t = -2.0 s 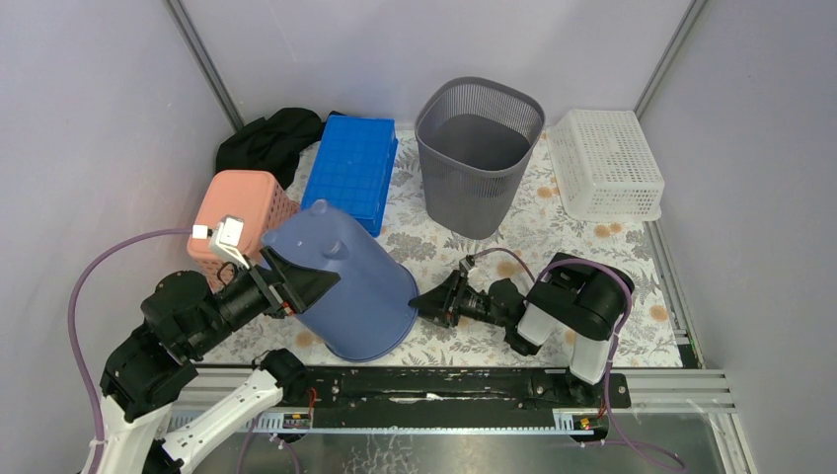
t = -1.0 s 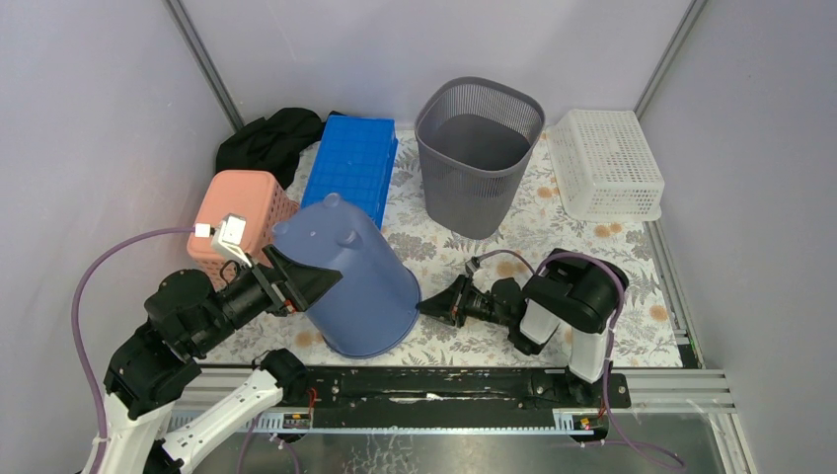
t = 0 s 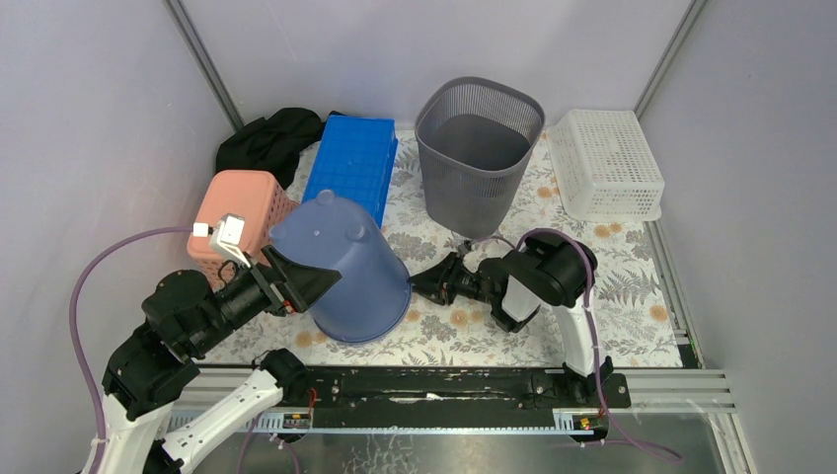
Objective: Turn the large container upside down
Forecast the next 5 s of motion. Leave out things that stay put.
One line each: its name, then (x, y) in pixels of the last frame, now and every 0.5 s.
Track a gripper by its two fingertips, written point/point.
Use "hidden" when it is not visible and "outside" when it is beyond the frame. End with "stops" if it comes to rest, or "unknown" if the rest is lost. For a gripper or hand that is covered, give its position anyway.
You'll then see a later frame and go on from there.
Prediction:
large gray slotted bin: (476, 156) (476, 156) (472, 152) (469, 148) (469, 148) (469, 148) (469, 148) (483, 156) (512, 182) (556, 225) (585, 248)
robot's left gripper: (316, 274)/(340, 271) (315, 272)/(339, 270) (316, 270)/(341, 268) (315, 265)/(341, 263) (317, 255)/(345, 254) (314, 255)/(341, 255) (314, 255)/(342, 255) (318, 255)/(345, 253) (320, 256)/(346, 256) (322, 262)/(347, 262) (324, 263)/(349, 263)
robot's right gripper: (409, 278)/(411, 286) (414, 273)/(417, 280) (419, 272)/(425, 281) (422, 232)/(438, 237) (441, 166)/(466, 161) (438, 154)/(462, 142) (430, 163)/(449, 149) (448, 156)/(448, 156) (472, 168)/(472, 168) (518, 216)/(518, 216) (544, 231)/(544, 231)

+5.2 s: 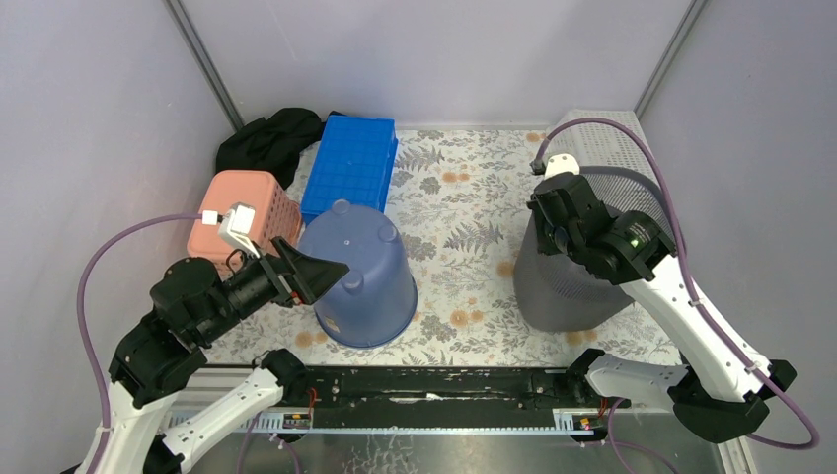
blue plastic bucket: (357, 275) (357, 275) (357, 275) (357, 275) (357, 275) (381, 266) (412, 251) (430, 240) (435, 235) stops
robot's left gripper: (323, 266)/(348, 265) (324, 267)/(349, 266) (325, 265)/(352, 264) (300, 263)/(335, 256) (293, 274)/(331, 266) (328, 265)/(363, 261) (365, 241)/(399, 238) (385, 217)/(419, 216) (379, 193)/(412, 193) (332, 207)/(365, 213) (310, 266)/(340, 271)
robot's right gripper: (538, 232)/(544, 231) (524, 229)/(547, 224) (509, 211)/(536, 205) (447, 216)/(465, 208) (415, 235)/(432, 225) (425, 262)/(442, 252) (441, 265)/(457, 255) (447, 272)/(464, 263) (449, 277)/(467, 268) (452, 278)/(475, 270) (440, 279)/(478, 277)

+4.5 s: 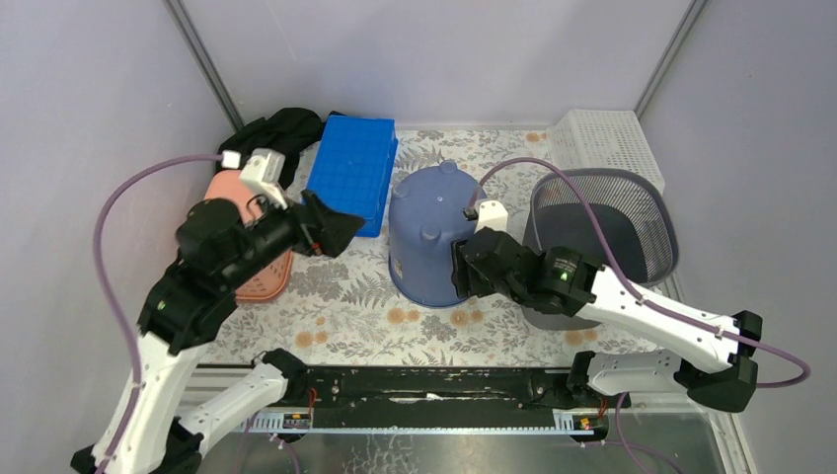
blue plastic bucket: (435, 234) (435, 234) (433, 225) (428, 201) (429, 180) (431, 162) (434, 146) (436, 134) stops
robot's left gripper: (329, 210)/(363, 216) (311, 267)/(341, 272) (318, 279)/(347, 283) (337, 282)/(367, 282) (343, 276)/(373, 276) (343, 276)/(374, 276) (343, 275)/(374, 275) (343, 273)/(373, 272) (340, 268)/(371, 268) (335, 274)/(366, 272) (332, 279)/(362, 277)
robot's right gripper: (452, 278)/(476, 271) (440, 280)/(478, 277) (430, 275)/(468, 274) (442, 256)/(478, 259) (443, 235)/(477, 239) (436, 214)/(469, 220) (438, 197)/(469, 205) (436, 178)/(466, 187) (433, 158)/(462, 169) (431, 171)/(459, 180) (441, 179)/(466, 186)

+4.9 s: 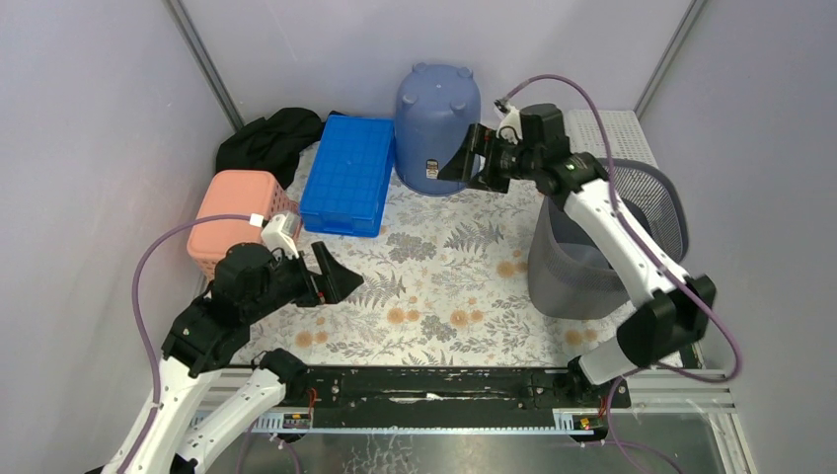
large gray slotted bin: (603, 237) (603, 237) (603, 237) (603, 237) (603, 237) (603, 237) (603, 240) (573, 233) (528, 227) (481, 227) (433, 244)
robot's left gripper: (332, 279)/(362, 277) (332, 282)/(360, 280) (340, 283)/(369, 283) (349, 291)/(378, 291) (350, 293)/(379, 295) (350, 295)/(379, 297) (350, 295)/(378, 297) (350, 296)/(378, 297) (349, 292)/(377, 293) (335, 274)/(364, 275) (331, 277)/(360, 276)
robot's right gripper: (439, 176)/(465, 184) (461, 179)/(490, 186) (515, 189)/(558, 196) (531, 217)/(561, 220) (532, 226)/(550, 227) (538, 234)/(544, 234) (544, 234)/(545, 234) (535, 218)/(536, 218) (520, 201)/(520, 201) (487, 214)/(487, 214) (459, 225)/(459, 225)

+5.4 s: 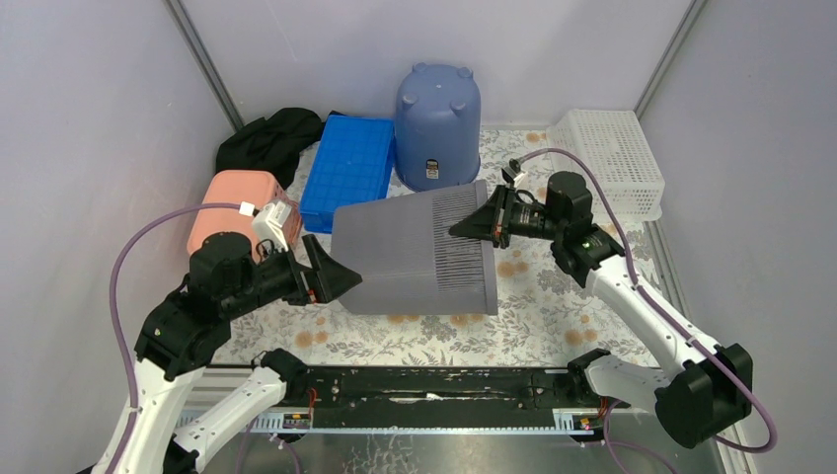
large gray slotted bin: (417, 251) (417, 262) (416, 268) (405, 260) (395, 249) (371, 251) (337, 261) (312, 265) (310, 267) (317, 267) (326, 265)
pink perforated basket: (245, 234) (245, 234) (245, 234) (245, 234) (245, 234) (244, 234) (238, 234) (225, 232) stops
robot's left gripper: (332, 277)/(361, 276) (335, 282)/(364, 280) (335, 278)/(365, 276) (325, 242)/(351, 245) (326, 246)/(353, 247) stops
robot's right gripper: (450, 231)/(450, 231) (450, 247)/(450, 247) (450, 249)/(450, 249) (447, 240)/(447, 240) (445, 226)/(445, 226) (421, 229)/(421, 229) (386, 235)/(386, 236) (353, 243)/(353, 243) (353, 247)/(353, 247) (367, 255)/(366, 258) (386, 254)/(384, 260)

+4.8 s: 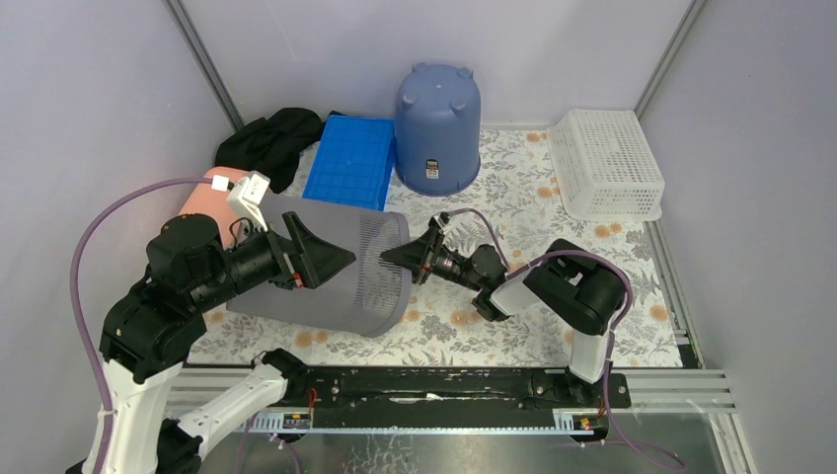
large gray slotted bin: (323, 266) (332, 263) (341, 260) (358, 258) (379, 262) (390, 261) (398, 258) (410, 255) (436, 250) (462, 245) (485, 241)
robot's left gripper: (325, 252)/(354, 253) (326, 251)/(354, 252) (325, 252)/(353, 252) (324, 253)/(352, 254) (324, 256)/(352, 256) (327, 258)/(356, 257) (347, 242)/(373, 243) (374, 229)/(395, 232) (409, 225)/(426, 232) (440, 209)/(459, 216) (476, 180)/(498, 186)
robot's right gripper: (381, 254)/(380, 259) (398, 256)/(396, 262) (411, 259)/(410, 266) (429, 266)/(427, 273) (451, 283)/(449, 295) (457, 281)/(456, 292) (465, 270)/(464, 285) (476, 271)/(478, 289) (497, 282)/(506, 303) (514, 270)/(532, 290) (526, 286)/(549, 305)

